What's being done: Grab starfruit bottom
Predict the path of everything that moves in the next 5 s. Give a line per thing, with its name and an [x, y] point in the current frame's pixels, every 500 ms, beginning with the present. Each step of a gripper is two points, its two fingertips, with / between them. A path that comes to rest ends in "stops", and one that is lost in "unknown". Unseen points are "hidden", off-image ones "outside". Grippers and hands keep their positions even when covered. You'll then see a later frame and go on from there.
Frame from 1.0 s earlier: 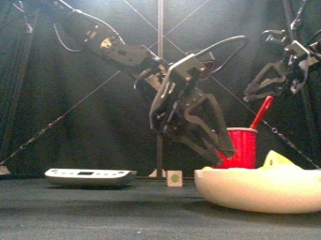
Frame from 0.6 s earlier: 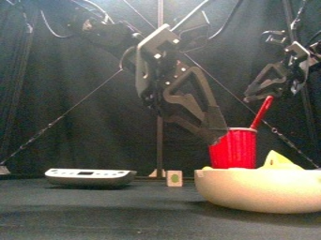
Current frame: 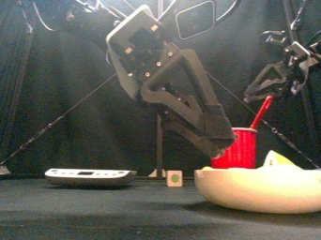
left gripper: [232, 144]/[219, 157] [242, 165]/[226, 171] [241, 179]/[226, 180] [238, 181]/[225, 181] [235, 183]/[225, 182] [232, 185]/[224, 182] [234, 170]/[225, 169] [234, 164]/[224, 164] [233, 171]/[223, 170] [232, 179]/[221, 176] [229, 188]/[218, 183]

